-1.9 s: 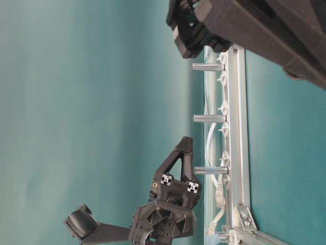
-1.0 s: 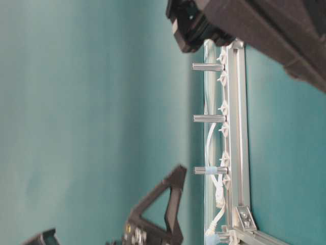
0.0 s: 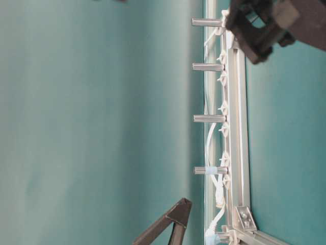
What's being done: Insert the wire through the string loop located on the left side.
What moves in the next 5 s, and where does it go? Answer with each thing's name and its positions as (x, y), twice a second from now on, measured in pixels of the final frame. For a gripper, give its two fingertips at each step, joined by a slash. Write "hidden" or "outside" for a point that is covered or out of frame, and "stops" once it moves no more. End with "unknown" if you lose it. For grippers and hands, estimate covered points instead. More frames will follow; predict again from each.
left gripper: (188, 201)/(186, 199) (195, 206)/(192, 204) (196, 206)/(193, 205) (200, 209)/(197, 207) (203, 210)/(200, 209) (204, 211)/(202, 210) stops

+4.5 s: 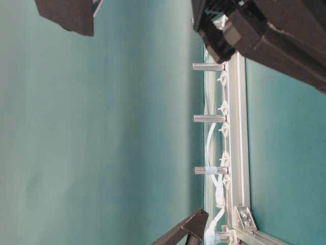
black USB wire: hidden hidden hidden (323, 167) (319, 168) (317, 169) (317, 169) (317, 173) (315, 189) (313, 205) (312, 214)
left gripper: (206, 212)/(203, 210) (206, 213)/(204, 210) (207, 213)/(204, 211) (207, 213)/(205, 211) (207, 213)/(205, 211) (208, 220)/(205, 217) (213, 241)/(209, 238) outside outside outside outside
right gripper: outside outside outside (325, 133)/(321, 135) (321, 134)/(315, 137) (320, 135)/(313, 137) (319, 135)/(313, 138) (320, 139)/(313, 141) (318, 155)/(311, 158) (317, 172)/(308, 174) (318, 192)/(309, 193)

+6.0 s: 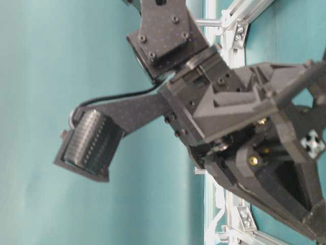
right gripper: (325, 240)/(317, 238) (325, 244)/(321, 244) (325, 244)/(323, 244) (325, 244)/(325, 244) (325, 244)/(325, 244) (325, 244)/(325, 244) (325, 244)/(325, 244) (325, 244)/(320, 244) (325, 244)/(301, 244) (325, 244)/(291, 243) (325, 243)/(296, 235)

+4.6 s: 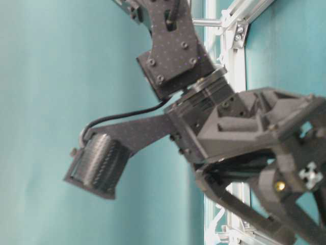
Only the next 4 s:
black USB wire: hidden (308, 214) (313, 226) hidden hidden hidden hidden hidden hidden
right gripper: (325, 244)/(291, 242) (325, 242)/(296, 234) (325, 240)/(299, 231) (325, 240)/(298, 230) (325, 241)/(295, 229) (325, 241)/(295, 228) (320, 241)/(287, 228) (284, 237)/(244, 222) (236, 219)/(206, 206)

